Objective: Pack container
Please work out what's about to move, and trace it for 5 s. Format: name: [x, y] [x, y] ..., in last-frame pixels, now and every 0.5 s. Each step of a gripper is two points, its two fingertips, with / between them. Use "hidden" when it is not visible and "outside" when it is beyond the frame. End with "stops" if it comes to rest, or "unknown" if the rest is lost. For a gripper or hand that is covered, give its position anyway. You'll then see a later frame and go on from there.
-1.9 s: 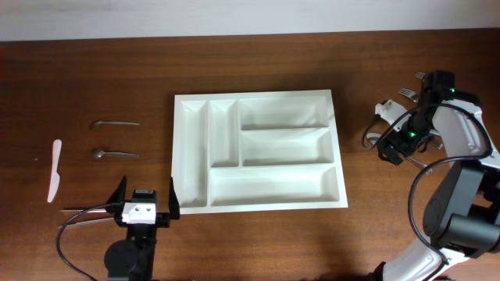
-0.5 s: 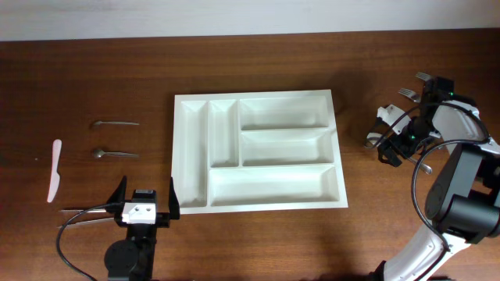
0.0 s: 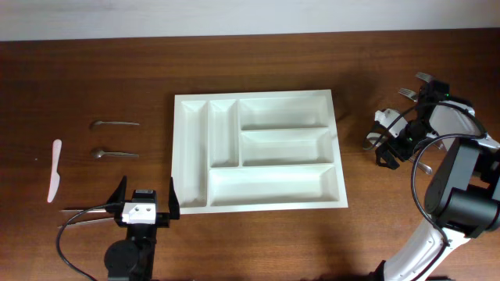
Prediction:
robot's right gripper: [380, 164]/[402, 145] [385, 164]/[408, 146] [384, 164]/[406, 146] [384, 164]/[406, 146] [386, 164]/[409, 146] [385, 165]/[408, 146] [385, 162]/[408, 144] [383, 162]/[405, 142] [383, 159]/[399, 144] [387, 158]/[398, 148] [393, 155]/[393, 155]

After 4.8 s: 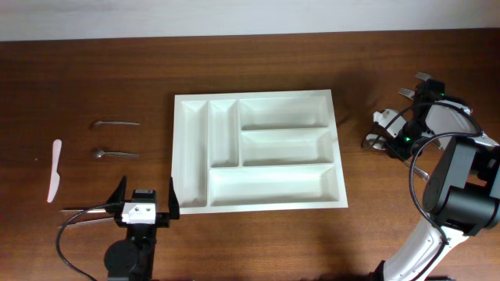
large metal spoon: [398, 157] [396, 151] [386, 117] [341, 96] [304, 86] [296, 91] [285, 101] [280, 108] [282, 117] stops
robot's right gripper: [392, 156]/[396, 153] [393, 153]/[393, 153] [395, 106]/[395, 106] [327, 90]/[327, 90] [298, 71]/[298, 71] [305, 89]/[305, 89] [284, 101]/[284, 101] [289, 108]/[289, 108] [291, 105]/[291, 113] [339, 64]/[345, 87] [396, 86]/[439, 82]

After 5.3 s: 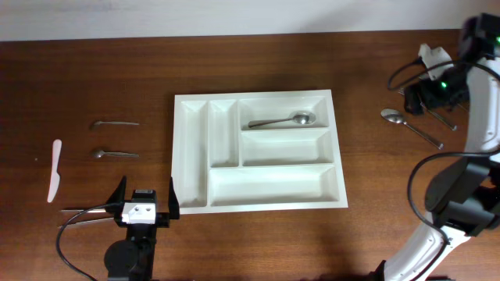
large metal spoon: [412, 129] [412, 129] [412, 129] [412, 129] [412, 129] [412, 129] [412, 129] [412, 129] [411, 130] [409, 119] [407, 108]
robot's right gripper: [407, 110]/[443, 99] [395, 140]/[423, 126] [398, 143]/[423, 125] [404, 146]/[429, 128] [407, 145]/[431, 127] [404, 147]/[428, 130] [402, 149]/[425, 132] [404, 148]/[429, 130] [406, 145]/[421, 132] [412, 139]/[415, 136] [415, 135]/[415, 134]

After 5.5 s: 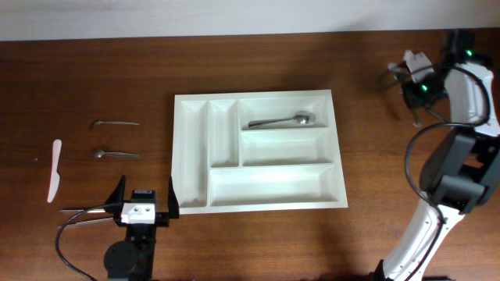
large metal spoon: [405, 95] [361, 91] [318, 86] [294, 94] [294, 112] [282, 112] stops
robot's right gripper: [406, 98]/[407, 98] [346, 76]/[347, 76] [304, 81]/[304, 81] [290, 94]/[290, 94] [289, 108]/[289, 113] [275, 83]/[280, 106] [321, 38]/[349, 58] [401, 91]/[436, 82] [425, 105]/[455, 89] [415, 123]/[440, 107] [421, 124]/[446, 107]

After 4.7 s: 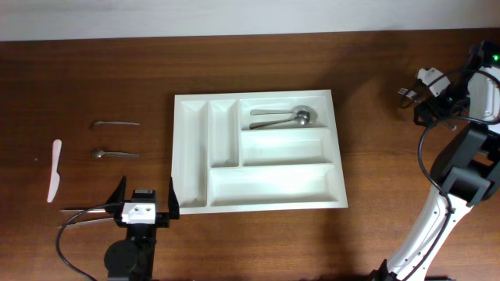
metal fork: [427, 109] [427, 109] [427, 109] [427, 109] [427, 110] [425, 112] [424, 114] [425, 89] [426, 58] [427, 32] [387, 40]
robot's right gripper: [418, 122]/[443, 105] [420, 129]/[444, 113] [420, 127]/[444, 111] [417, 126]/[441, 109] [415, 129]/[438, 113] [418, 121]/[435, 110] [424, 117]/[429, 114] [428, 113]/[428, 113] [424, 66]/[424, 66] [426, 30]/[426, 30] [389, 46]/[389, 46]

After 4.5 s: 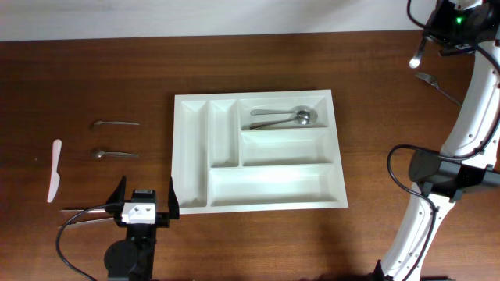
metal fork: [427, 32] [387, 40] [349, 52] [317, 81] [291, 126] [294, 136] [284, 151] stops
robot's right gripper: [426, 30]/[426, 30] [389, 46]/[389, 46] [344, 49]/[344, 49] [308, 86]/[308, 86] [288, 128]/[288, 128] [292, 139]/[292, 140] [294, 138]/[295, 142] [307, 127]/[312, 138] [416, 29]/[458, 48] [437, 46]/[482, 47] [457, 50]/[496, 47]

